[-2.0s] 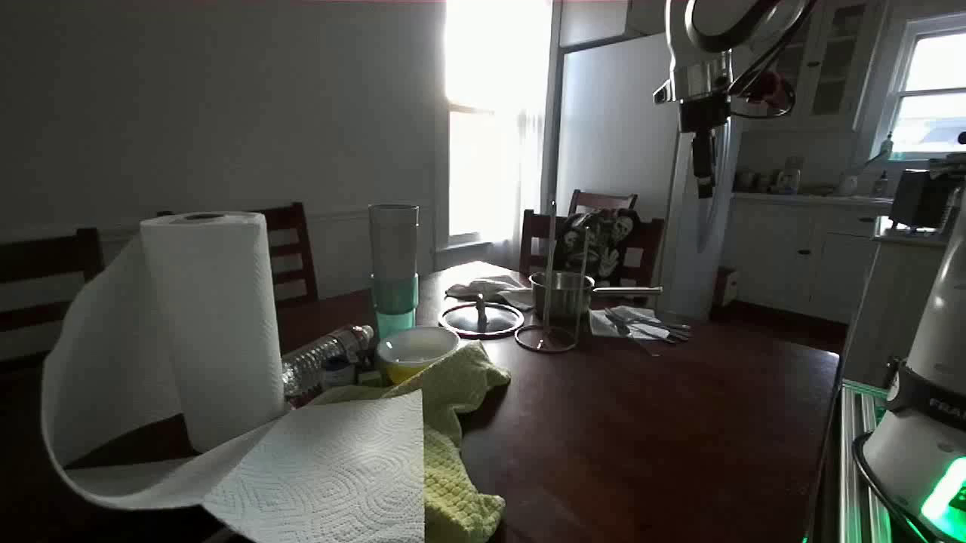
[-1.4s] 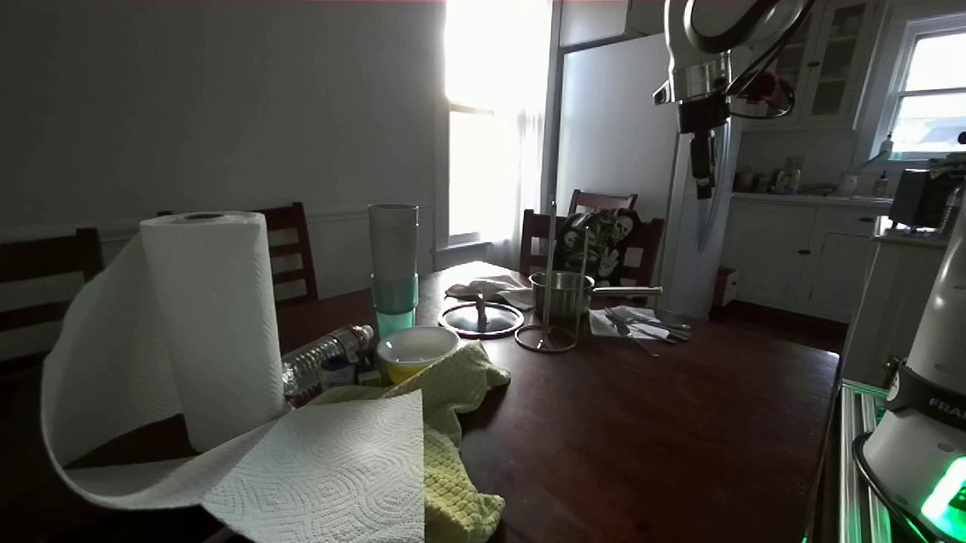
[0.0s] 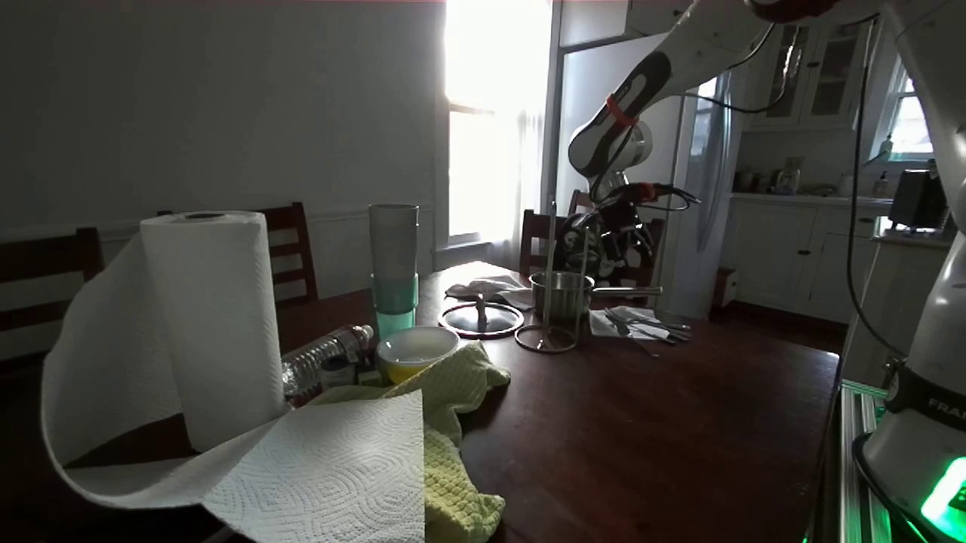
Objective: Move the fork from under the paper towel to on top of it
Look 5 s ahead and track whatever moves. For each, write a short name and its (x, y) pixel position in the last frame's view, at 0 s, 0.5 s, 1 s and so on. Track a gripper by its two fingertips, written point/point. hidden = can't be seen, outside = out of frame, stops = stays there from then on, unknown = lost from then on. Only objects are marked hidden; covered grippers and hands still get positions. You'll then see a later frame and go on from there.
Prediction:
gripper: (649, 267)/(629, 276) (644, 278)/(620, 284) (639, 288)/(614, 295) (638, 301)/(610, 309) (637, 304)/(608, 310) (636, 306)/(615, 311) (641, 309)/(619, 314) (637, 310)/(620, 314) (633, 311)/(622, 314) (631, 306)/(623, 307) (626, 291)/(617, 293)

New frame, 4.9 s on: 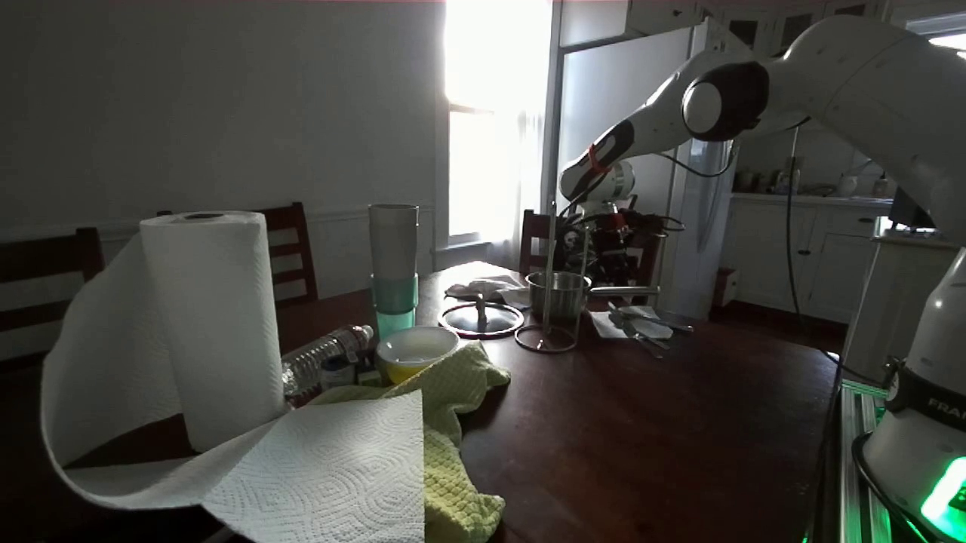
metal fork: (643, 333) (643, 333) (643, 333) (643, 333) (643, 333) (643, 333) (643, 333) (644, 334) (653, 336) (663, 339) (668, 340)
gripper: (628, 295)/(619, 297) (620, 286)/(612, 288) (609, 269)/(600, 271) (612, 255)/(603, 256) (632, 264)/(624, 265) (643, 289)/(635, 291) (644, 293)/(636, 294) (635, 309)/(628, 310) (635, 313)/(627, 315) (637, 309)/(620, 314) (638, 285)/(615, 291)

